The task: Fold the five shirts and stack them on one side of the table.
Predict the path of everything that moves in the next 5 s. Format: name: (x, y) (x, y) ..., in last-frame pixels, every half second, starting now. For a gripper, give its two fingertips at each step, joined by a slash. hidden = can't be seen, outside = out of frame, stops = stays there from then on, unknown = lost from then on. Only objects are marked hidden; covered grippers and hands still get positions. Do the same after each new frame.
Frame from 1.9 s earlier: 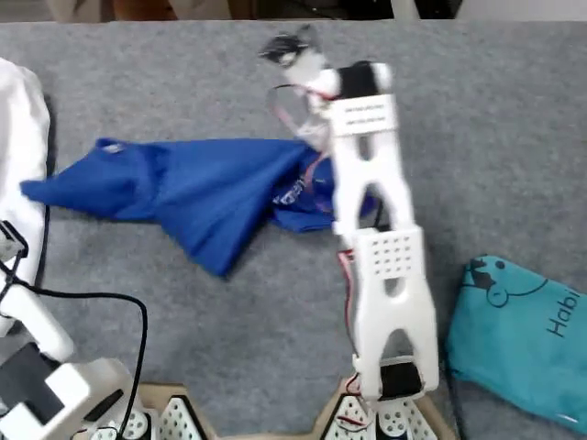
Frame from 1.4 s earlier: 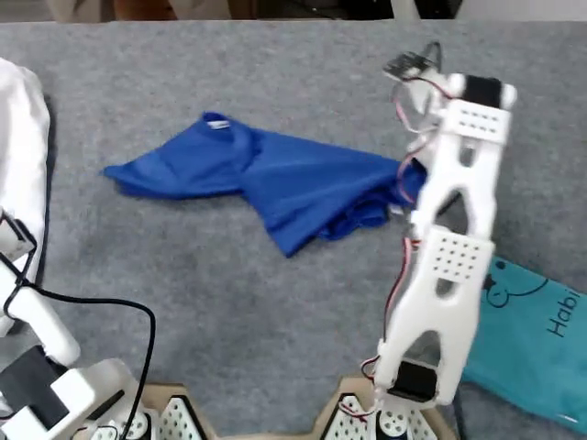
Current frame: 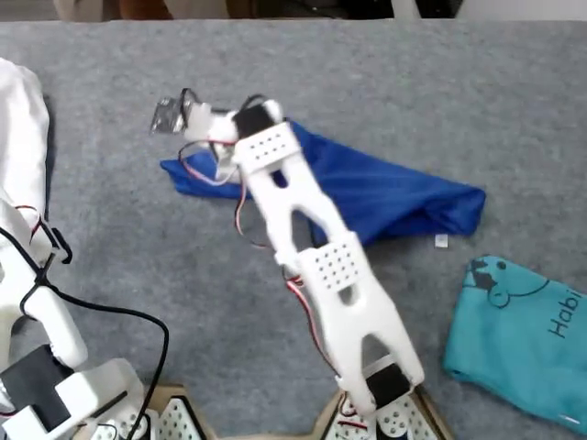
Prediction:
blue T-shirt with white print: (335, 188) (338, 191) (354, 188) (354, 189) (357, 191) (341, 188) (320, 184) (314, 182) (332, 183) (350, 183) (333, 185)
left gripper: (48, 263)/(61, 258) (48, 263)/(61, 258) (51, 260)/(65, 256) (122, 202)/(145, 203) (211, 178)/(240, 181) (212, 155)/(236, 158) (189, 130)/(207, 133) (190, 121)/(205, 123) (226, 136)/(242, 137) (262, 152)/(280, 150) (253, 117)/(264, 114)
right gripper: (227, 176)/(242, 156) (263, 165)/(272, 154) (350, 156)/(358, 150) (417, 175)/(432, 164) (397, 183)/(412, 174) (361, 179)/(374, 171) (326, 174)/(336, 166) (320, 170)/(331, 162) (358, 170)/(375, 160) (396, 170)/(418, 158) (347, 186)/(367, 173)

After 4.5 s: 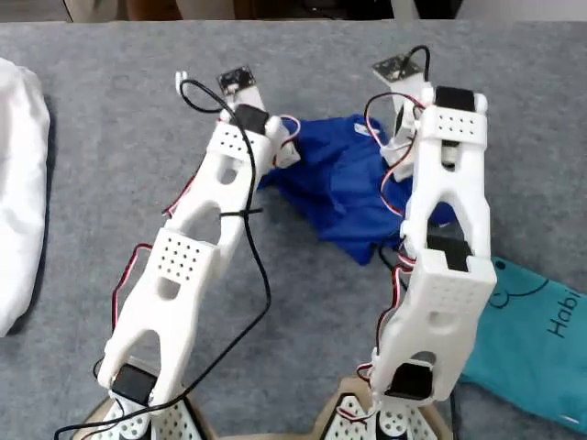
blue T-shirt with white print: (350, 183) (333, 185) (312, 188) (294, 197) (277, 179) (271, 229) (266, 247) stops
left gripper: (262, 152)/(280, 150) (253, 117)/(264, 114) (247, 85)/(257, 81) (261, 85)/(271, 82) (249, 56)/(262, 56) (247, 90)/(281, 93) (138, 73)/(165, 68) (106, 105)/(135, 100) (136, 185)/(163, 178) (149, 170)/(170, 157) (153, 173)/(172, 160)
right gripper: (396, 170)/(418, 158) (347, 186)/(367, 173) (306, 216)/(323, 198) (274, 238)/(286, 216) (249, 236)/(260, 214) (243, 233)/(253, 211) (301, 218)/(316, 197) (353, 163)/(373, 146) (329, 130)/(350, 116) (312, 147)/(333, 134) (303, 158)/(320, 148)

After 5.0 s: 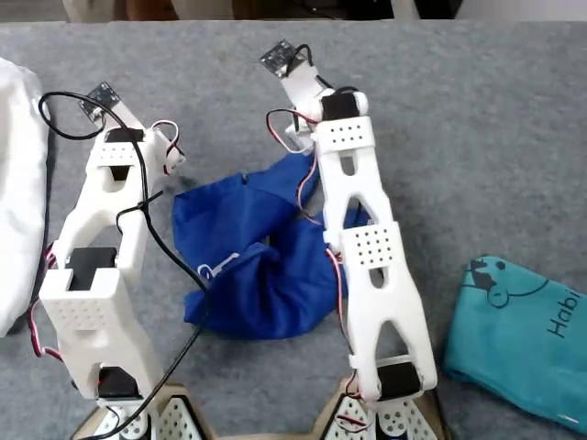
blue T-shirt with white print: (266, 247) (266, 247) (266, 247) (266, 247) (266, 247) (271, 236) (312, 208) (358, 195) (396, 185) stops
left gripper: (153, 173)/(172, 160) (153, 173)/(172, 160) (153, 173)/(172, 160) (153, 173)/(172, 160) (153, 173)/(172, 160) (150, 173)/(170, 160) (151, 173)/(171, 160) (176, 170)/(197, 159) (267, 165)/(291, 158) (295, 163)/(322, 156) (308, 162)/(332, 157)
right gripper: (303, 158)/(320, 148) (305, 160)/(316, 156) (306, 163)/(315, 159) (307, 165)/(316, 161) (306, 158)/(315, 154) (335, 99)/(343, 95) (412, 59)/(420, 55) (491, 62)/(499, 59) (559, 73)/(567, 71) stops

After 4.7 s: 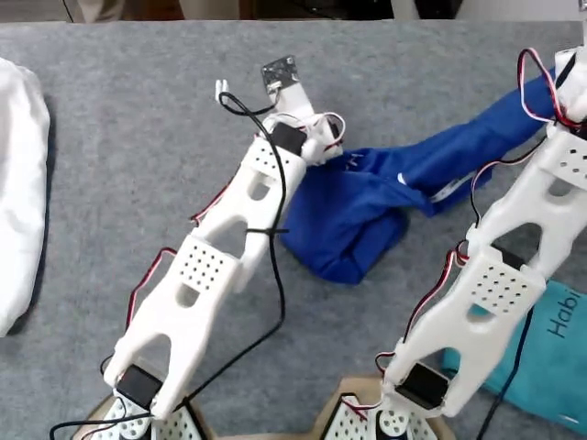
blue T-shirt with white print: (396, 185) (396, 185) (396, 185) (393, 186) (387, 187) (382, 188) (379, 187) (378, 186) (378, 187) (375, 176) (370, 158)
left gripper: (306, 162)/(335, 155) (309, 163)/(331, 158) (311, 163)/(326, 160) (311, 162)/(327, 160) (310, 161)/(332, 157) (308, 160)/(337, 154) (300, 159)/(327, 150) (292, 158)/(314, 149) (295, 159)/(305, 156) (292, 131)/(301, 128) (256, 66)/(266, 62)
right gripper: (557, 71)/(565, 70) (555, 71)/(563, 69) (554, 70)/(562, 68) (536, 69)/(544, 67) (506, 68)/(515, 65) (477, 66)/(486, 63) (479, 66)/(488, 62) (487, 66)/(495, 62) (487, 66)/(495, 62) (487, 53)/(496, 49) (514, 25)/(524, 23)

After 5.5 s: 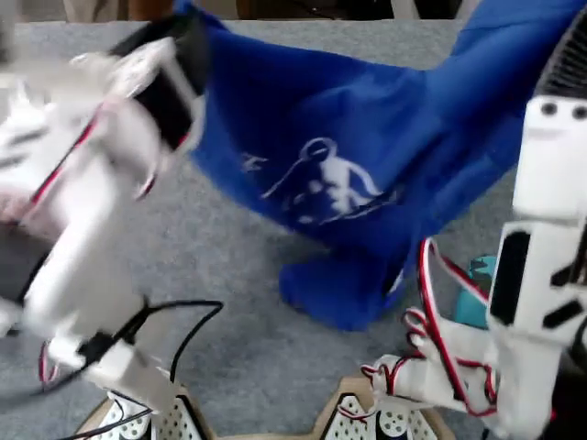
blue T-shirt with white print: (367, 151) (318, 170) (311, 172) (303, 174) (315, 170) (326, 168) (326, 183) (323, 186) (313, 174) (307, 178) (307, 167)
left gripper: (181, 13)/(196, 11) (81, 23)/(96, 17) (81, 37)/(94, 36) (81, 50)/(92, 56) (68, 52)/(80, 55) (54, 56)/(67, 55) (36, 70)/(50, 67) (31, 71)/(46, 68) (48, 60)/(61, 55) (42, 63)/(54, 59) (25, 73)/(34, 70)
right gripper: (581, 7)/(585, 9) (570, 22)/(575, 25) (534, 35)/(542, 35) (498, 47)/(509, 45) (527, 29)/(539, 27) (559, 9)/(571, 7) (574, 30)/(581, 31) (570, 38)/(577, 38) (529, 22)/(542, 19) (504, 42)/(518, 40) (525, 25)/(542, 24)

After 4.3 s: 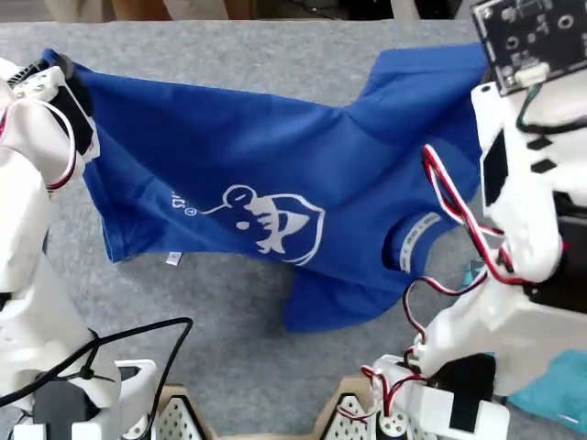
blue T-shirt with white print: (307, 181) (307, 171) (307, 160) (307, 154) (306, 163) (308, 158) (316, 147) (307, 312) (316, 238) (299, 210) (289, 192)
left gripper: (48, 60)/(61, 55) (31, 70)/(41, 66) (14, 80)/(21, 77) (0, 95)/(4, 93) (0, 104)/(3, 104) (0, 105)/(3, 105) (0, 151)/(3, 151) (0, 243)/(3, 243) (0, 192)/(5, 192) (56, 136)/(64, 133) (89, 103)/(100, 98)
right gripper: (497, 48)/(510, 46) (518, 31)/(534, 29) (538, 14)/(558, 13) (557, 0)/(579, 0) (561, 0)/(583, 0) (567, 4)/(583, 5) (582, 14)/(585, 16) outside (584, 46)/(585, 49) (474, 29)/(482, 27) (408, 18)/(419, 15)

